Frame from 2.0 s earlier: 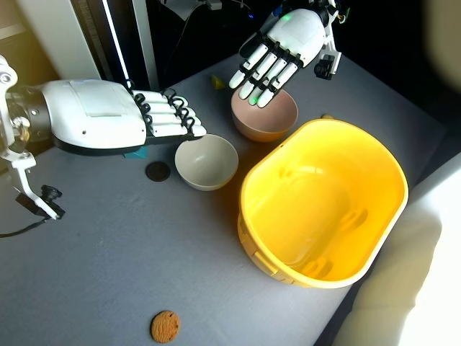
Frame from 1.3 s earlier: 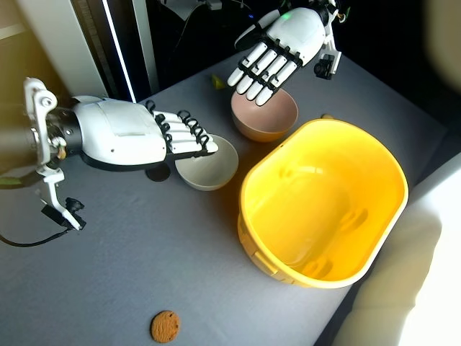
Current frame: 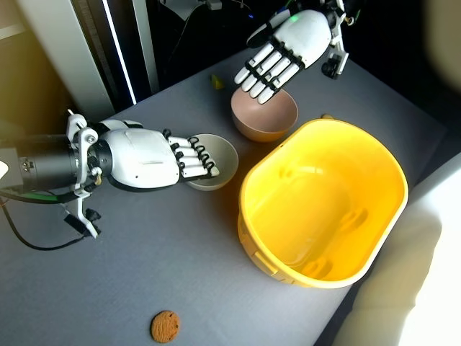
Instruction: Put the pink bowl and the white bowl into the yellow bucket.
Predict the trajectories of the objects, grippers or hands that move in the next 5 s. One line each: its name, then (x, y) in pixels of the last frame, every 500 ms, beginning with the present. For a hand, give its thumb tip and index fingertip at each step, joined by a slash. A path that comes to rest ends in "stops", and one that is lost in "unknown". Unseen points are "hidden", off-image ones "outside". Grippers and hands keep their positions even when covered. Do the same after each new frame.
white bowl: (207, 162) (207, 162) (207, 162) (207, 162) (207, 162) (207, 162) (207, 162) (202, 164) (197, 167) (193, 168) (198, 158)
left robot hand: (145, 130)/(199, 146) (153, 134)/(204, 146) (154, 142)/(207, 152) (159, 156)/(207, 151) (161, 160)/(208, 151) (163, 162)/(209, 152) (164, 164)/(210, 152) (165, 167)/(204, 155) (165, 170)/(196, 160) (166, 172)/(190, 161) (166, 168)/(191, 153)
right robot hand: (249, 45)/(237, 81) (251, 61)/(241, 99) (256, 66)/(246, 105) (261, 70)/(246, 105) (263, 73)/(246, 106) (264, 75)/(246, 107) (266, 77)/(246, 109) (267, 79)/(250, 105) (268, 81)/(255, 101) (271, 81)/(261, 95) (281, 75)/(267, 84)

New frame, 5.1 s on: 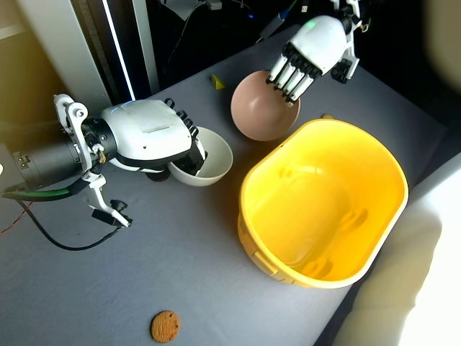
pink bowl: (265, 105) (276, 94) (293, 79) (308, 75) (324, 79) (334, 103) (339, 137) (364, 149) (358, 149) (328, 182) (331, 187)
white bowl: (200, 156) (207, 144) (218, 130) (232, 131) (256, 150) (277, 175) (291, 195) (294, 202) (291, 195) (299, 241) (285, 236)
left robot hand: (166, 167)/(191, 151) (171, 158)/(197, 138) (184, 147)/(207, 125) (199, 150)/(221, 125) (217, 171)/(242, 144) (232, 192)/(259, 168) (243, 205)/(269, 185) (245, 209)/(274, 192) (243, 208)/(279, 184) (220, 165)/(279, 142) (180, 98)/(245, 85)
right robot hand: (283, 74)/(269, 81) (297, 62)/(281, 68) (318, 51)/(301, 54) (332, 47)/(315, 50) (345, 50)/(328, 53) (354, 68)/(336, 73) (358, 95)/(339, 104) (377, 100)/(360, 114) (371, 94)/(356, 114) (321, 78)/(337, 111) (269, 32)/(268, 76)

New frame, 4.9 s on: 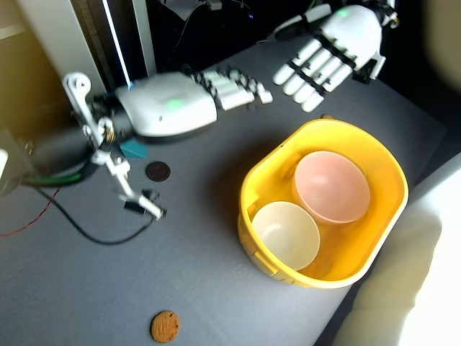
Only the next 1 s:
left robot hand: (184, 97)/(249, 81) (167, 102)/(232, 101) (160, 108)/(224, 115)
right robot hand: (275, 36)/(277, 81) (243, 14)/(232, 55) (230, 12)/(220, 63)

